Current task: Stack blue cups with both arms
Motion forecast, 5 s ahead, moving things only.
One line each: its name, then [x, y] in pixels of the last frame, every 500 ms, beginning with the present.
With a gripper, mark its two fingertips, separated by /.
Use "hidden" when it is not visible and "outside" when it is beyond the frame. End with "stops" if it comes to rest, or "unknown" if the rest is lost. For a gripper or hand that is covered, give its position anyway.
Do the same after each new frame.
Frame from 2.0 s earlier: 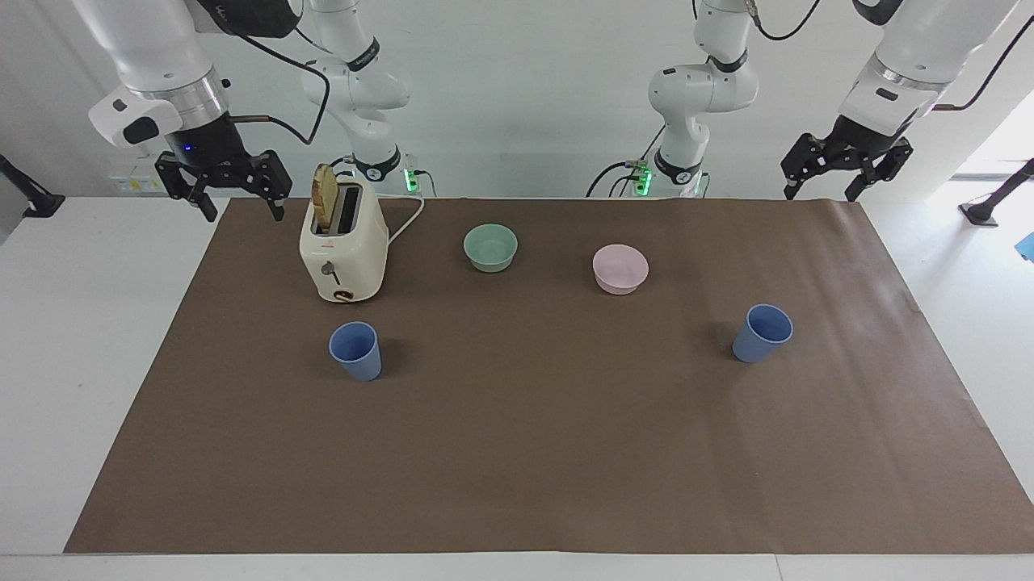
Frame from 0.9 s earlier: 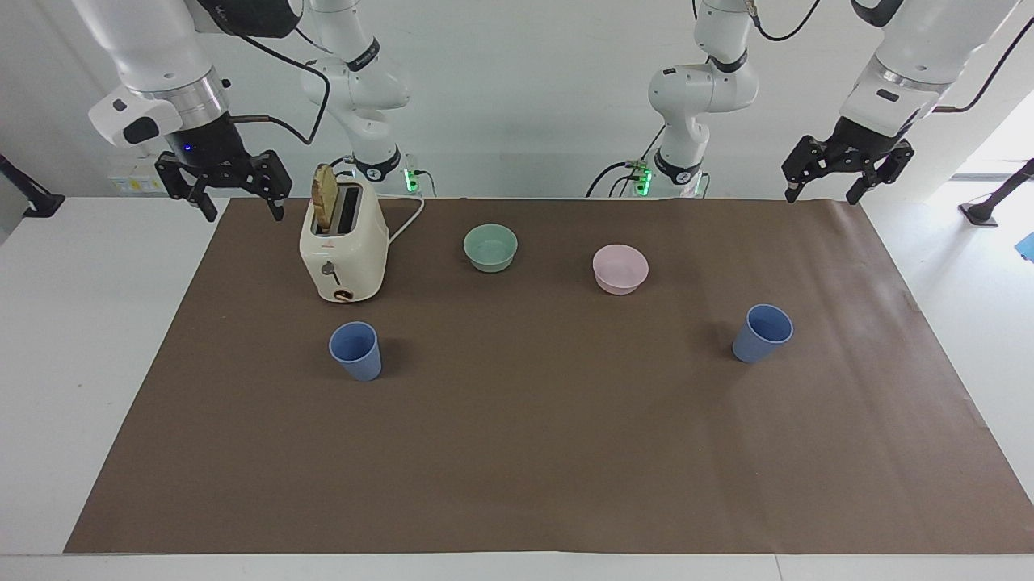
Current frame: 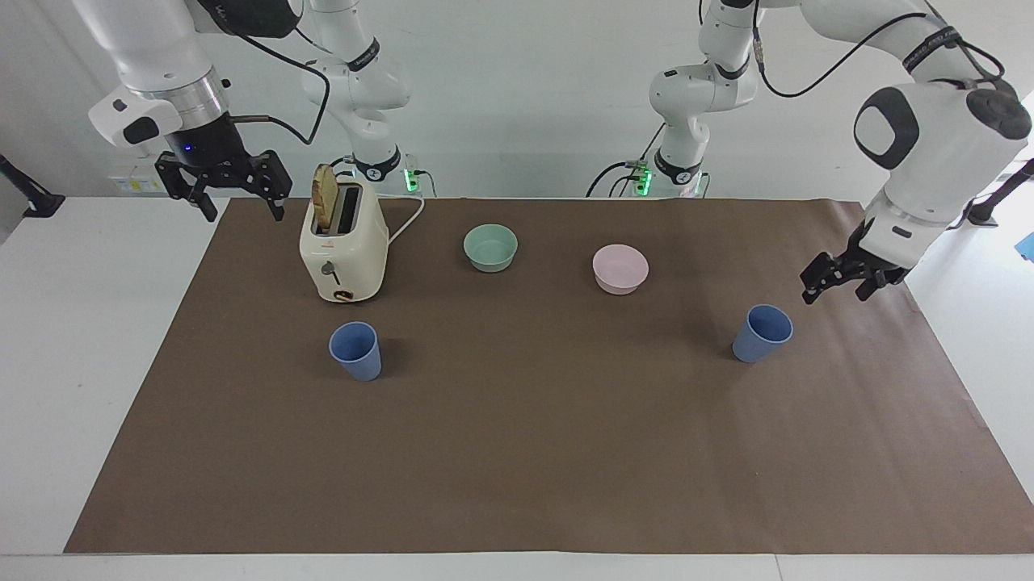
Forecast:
blue cup: [761, 332] [761, 332] [761, 332] [763, 335] [741, 325] [618, 316] [566, 329] [552, 333] stops
robot's left gripper: [811, 299]/[861, 296] [775, 327]/[818, 323] [771, 326]/[801, 322] [788, 330]/[790, 330] [764, 317]/[765, 317] [636, 307]/[637, 306] [585, 327]/[587, 327] [571, 328]/[573, 328] [563, 334]/[576, 332] [623, 329]/[669, 319] [700, 286]/[751, 282]
robot's right gripper: [215, 217]/[277, 217] [215, 217]/[277, 217] [215, 217]/[277, 217] [215, 217]/[277, 217] [215, 217]/[277, 217] [215, 217]/[277, 217] [215, 217]/[277, 217] [215, 217]/[277, 217] [215, 217]/[277, 217] [221, 218]/[284, 217] [244, 252]/[305, 248]

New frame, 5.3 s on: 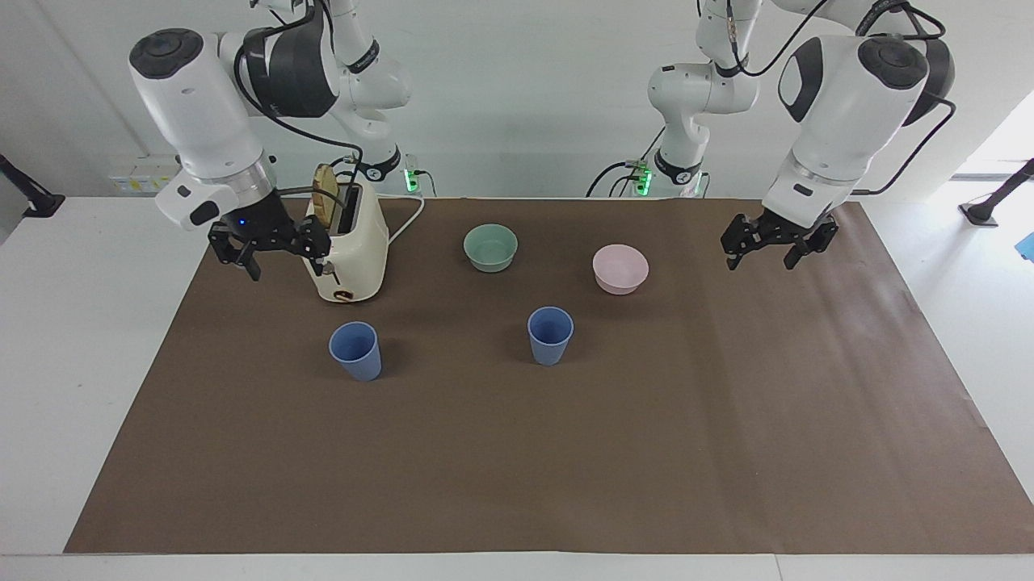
blue cup: [355, 350] [355, 350] [355, 350] [355, 350] [355, 350] [359, 350] [370, 346] [448, 317] [518, 294] [547, 294] [550, 306]
robot's left gripper: [735, 266]/[788, 265] [767, 230]/[822, 230] [762, 226]/[817, 227] [767, 225]/[822, 226] [778, 210]/[834, 211] stops
robot's right gripper: [260, 277]/[317, 273] [278, 318]/[331, 314] [296, 331]/[348, 326] [303, 346]/[354, 339] [312, 362]/[359, 354] [331, 363]/[346, 360] [346, 353]/[349, 353] [408, 314]/[411, 314] [495, 290]/[499, 290] [527, 293]/[530, 293] [525, 307]/[528, 307]

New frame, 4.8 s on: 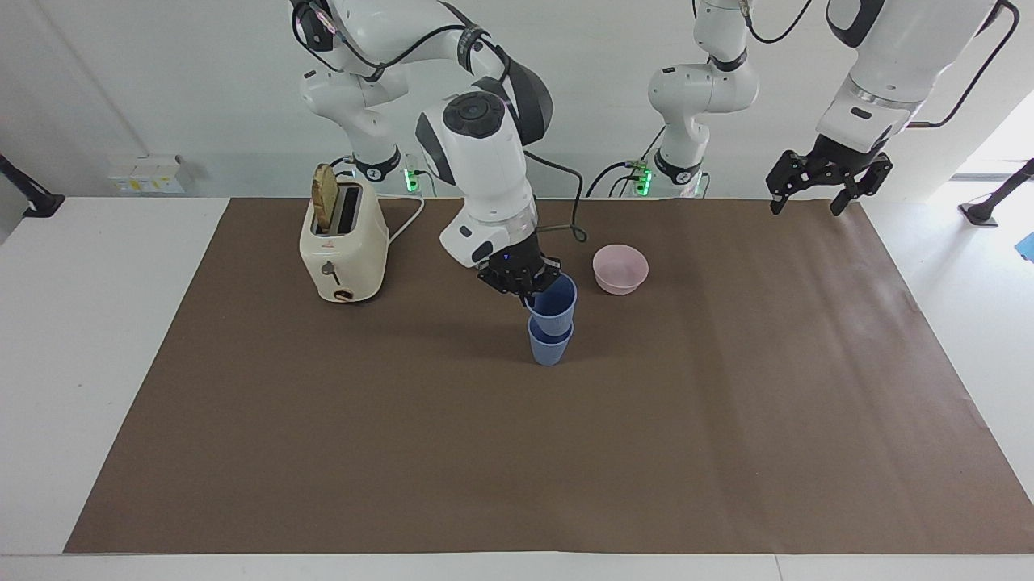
blue cup: [551, 303] [547, 312] [545, 315] [548, 327] stops
robot's right gripper: [526, 303]/[529, 303] [522, 311]/[526, 311] [521, 316]/[524, 316] [520, 325]/[531, 325] [514, 324]/[536, 325] [477, 327]/[527, 328] [373, 335]/[428, 332] [274, 298]/[334, 299] [244, 252]/[306, 254] [231, 250]/[294, 249] [222, 249]/[286, 248]

